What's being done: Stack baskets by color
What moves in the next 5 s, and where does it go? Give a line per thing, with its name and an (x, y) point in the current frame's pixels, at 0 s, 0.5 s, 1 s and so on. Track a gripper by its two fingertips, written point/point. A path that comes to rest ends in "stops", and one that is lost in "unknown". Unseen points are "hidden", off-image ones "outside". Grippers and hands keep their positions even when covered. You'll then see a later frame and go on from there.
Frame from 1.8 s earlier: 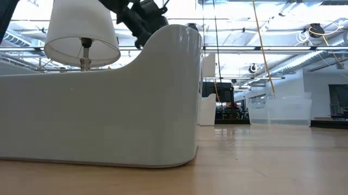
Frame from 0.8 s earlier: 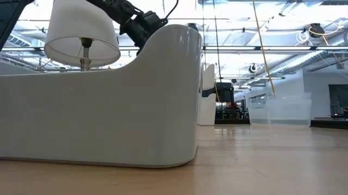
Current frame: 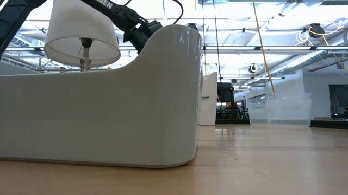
white plastic basket: (190, 89) (190, 84) (189, 92) (189, 98) (189, 104) stops
robot's left gripper: (170, 79)/(170, 79) (169, 74)/(169, 74) (169, 77)/(168, 77) (170, 78)/(169, 79) (174, 68)/(174, 68) (159, 21)/(157, 19) (120, 48)/(117, 47) (71, 78)/(68, 79) (50, 79)/(39, 79) (36, 89)/(23, 92) (40, 102)/(29, 106)

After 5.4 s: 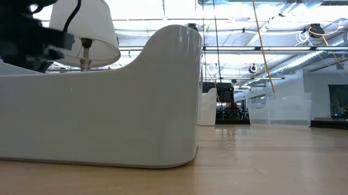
clear plastic basket: hidden (120, 51) (161, 48) (175, 50) (177, 52) (179, 50) (183, 50) (187, 51) (199, 48) (224, 42) (247, 37)
robot's left gripper: (38, 101)/(37, 101) (92, 55)/(92, 55) (142, 46)/(142, 46) (155, 55)/(154, 55) (154, 53)/(153, 54) (158, 41)/(157, 41) (162, 34)/(161, 34) (177, 18)/(176, 19) outside (129, 13)/(126, 13) outside
robot's right gripper: outside outside outside (203, 17)/(201, 18) (203, 33)/(202, 31) (206, 36)/(204, 34) (207, 36)/(206, 35) (208, 38)/(208, 38) (219, 37)/(219, 37) (246, 23)/(246, 23) (277, 27)/(277, 27)

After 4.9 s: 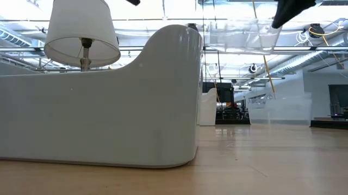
clear plastic basket: (244, 36) (254, 25) (253, 28) (260, 46) (268, 67) (273, 79) (272, 79) (278, 90) (277, 93) (273, 89) (271, 91)
robot's left gripper: (138, 3)/outside outside outside (132, 5)/(127, 0) outside outside outside outside outside outside outside
robot's right gripper: (273, 26)/(273, 26) (286, 16)/(285, 16) (280, 9)/(280, 9) (286, 36)/(286, 36) (296, 61)/(296, 61) (298, 63)/(298, 63) (298, 62)/(298, 63) (298, 67)/(297, 67) (298, 72)/(296, 72) (295, 71)/(295, 71) (293, 71)/(293, 71)

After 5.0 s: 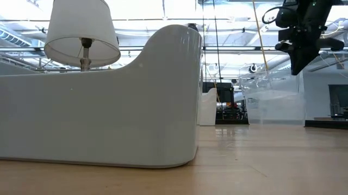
clear plastic basket: (271, 91) (273, 98) (275, 103) (275, 103) (273, 102) stops
glossy light grey basket: (92, 108) (92, 108) (92, 108) (92, 108) (92, 108) (92, 108) (92, 108) (92, 108) (92, 108) (92, 108) (107, 92)
robot's left gripper: outside outside outside outside outside outside outside outside outside (95, 38)/(43, 10) (84, 103)/(58, 104)
robot's right gripper: (293, 71)/(293, 71) (297, 76)/(294, 75) (301, 72)/(299, 72) (304, 94)/(304, 94) (302, 91)/(301, 91) (301, 89)/(301, 89) (294, 72)/(294, 72) (275, 33)/(275, 33) (260, 5)/(260, 5) outside outside

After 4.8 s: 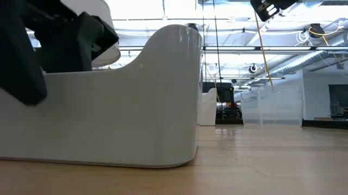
glossy light grey basket: (92, 108) (130, 67) (167, 26) (182, 13) (193, 14) (209, 12) (209, 16) (209, 20) (209, 24) (226, 30) (289, 33)
robot's left gripper: (89, 102)/(37, 100) (91, 46)/(88, 46) outside outside outside outside (156, 1)/(154, 2) (158, 5)/(156, 5) (159, 2)/(157, 2) (183, 5)/(174, 3) outside

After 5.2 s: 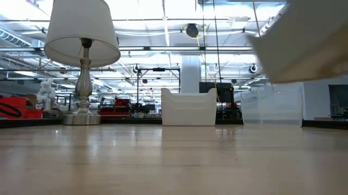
glossy light grey basket: (324, 33) (346, 19) hidden hidden hidden hidden hidden hidden hidden hidden hidden

